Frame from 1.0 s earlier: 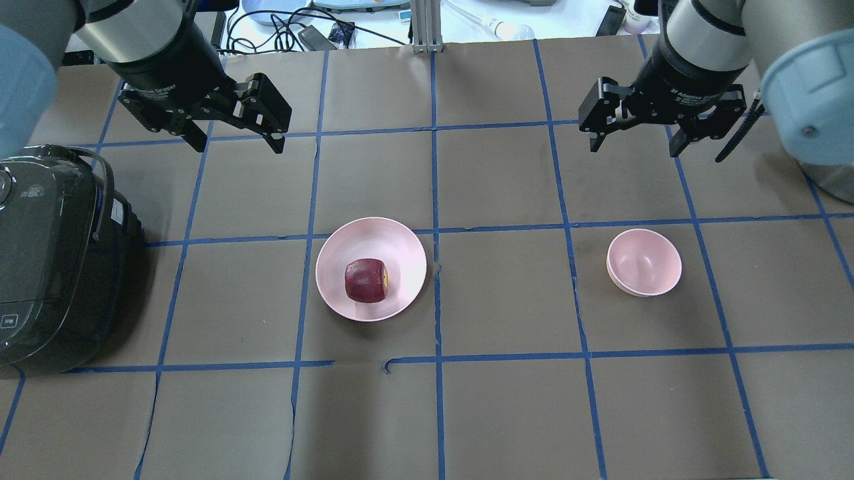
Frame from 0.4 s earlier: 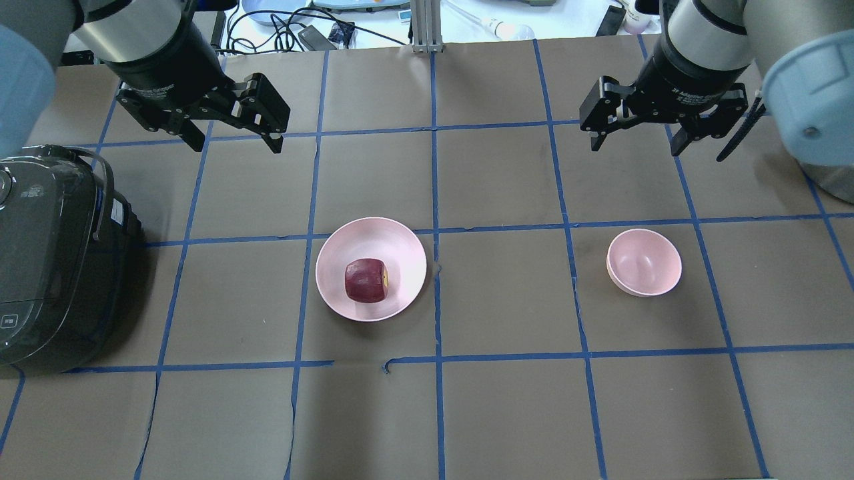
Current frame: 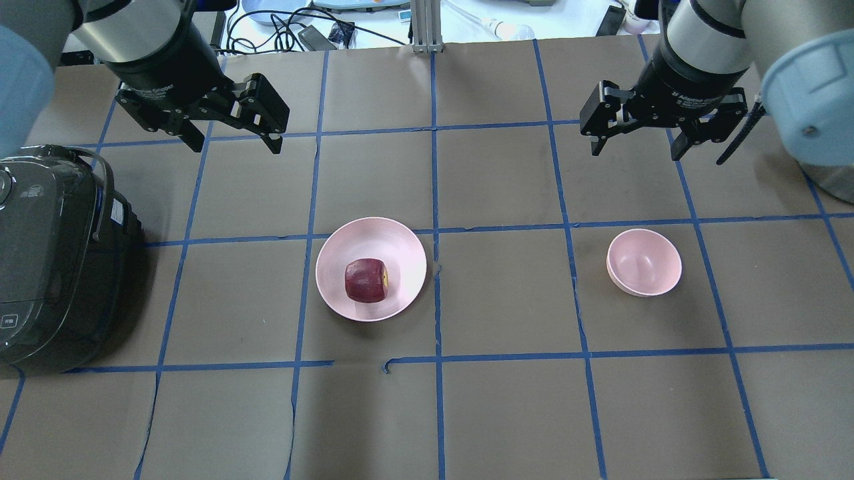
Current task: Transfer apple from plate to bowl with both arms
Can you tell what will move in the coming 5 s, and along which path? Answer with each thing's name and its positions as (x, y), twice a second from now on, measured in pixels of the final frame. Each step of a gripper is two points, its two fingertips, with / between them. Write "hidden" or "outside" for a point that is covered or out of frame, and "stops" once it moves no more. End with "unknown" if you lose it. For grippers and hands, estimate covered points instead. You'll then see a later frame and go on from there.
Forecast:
red apple: (366, 280) (366, 280) (366, 280) (366, 280) (366, 280) (366, 280) (366, 280) (366, 280) (366, 277) (368, 265) (372, 238)
small pink bowl: (643, 263) (643, 263) (643, 263) (643, 263) (643, 263) (643, 263) (643, 263) (643, 263) (642, 260) (636, 249) (615, 232)
robot's left gripper: (206, 147)/(277, 148) (205, 148)/(277, 148) (203, 146)/(275, 146) (203, 144)/(275, 144) (207, 146)/(278, 145) (238, 182)/(304, 173) (301, 232)/(357, 220) (339, 265)/(389, 255) (346, 277)/(394, 270) (352, 272)/(388, 267) (354, 233)/(391, 228)
robot's right gripper: (598, 148)/(670, 153) (598, 148)/(671, 153) (599, 146)/(672, 151) (600, 146)/(673, 151) (601, 145)/(674, 150) (629, 142)/(697, 145) (673, 165)/(730, 163) (648, 228)/(696, 225) (640, 259)/(686, 257) (653, 259)/(665, 259) (646, 230)/(650, 230)

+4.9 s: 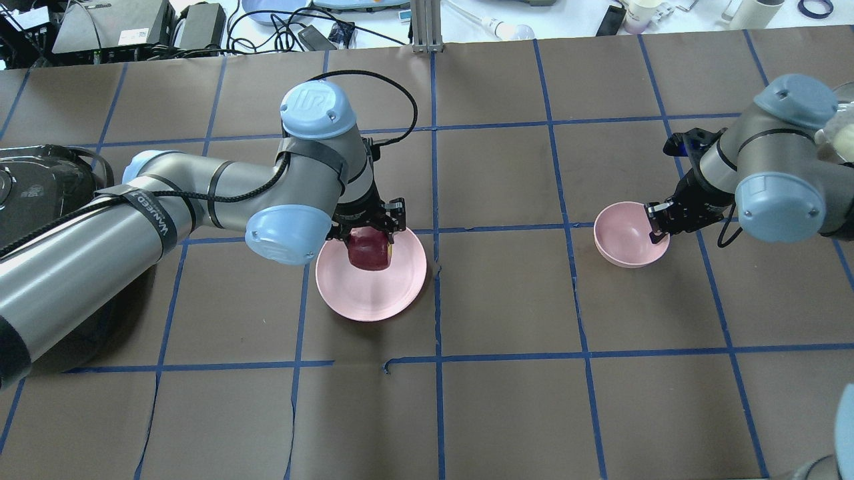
red apple: (370, 248) (378, 213) (401, 206) (429, 209) (452, 221) (474, 233) (497, 245) (496, 255) stops
small pink bowl: (631, 235) (572, 225) (512, 242) (500, 253) (499, 256) stops
robot's left gripper: (353, 245)/(390, 240) (359, 211)/(397, 202) (382, 210)/(418, 192) (411, 217)/(444, 194) (434, 225)/(464, 198) (454, 237)/(484, 208) (480, 254)/(508, 227) (478, 266)/(505, 240) (471, 248)/(509, 214) (415, 182)/(464, 150) (278, 136)/(345, 126)
robot's right gripper: (654, 237)/(657, 237) (598, 228)/(600, 228) (537, 250)/(540, 250) (524, 261)/(526, 261) (514, 256)/(536, 260) (537, 231)/(583, 234) (593, 206)/(643, 209) (629, 166)/(687, 168) (634, 148)/(695, 149) (638, 138)/(701, 140) (618, 135)/(686, 137)

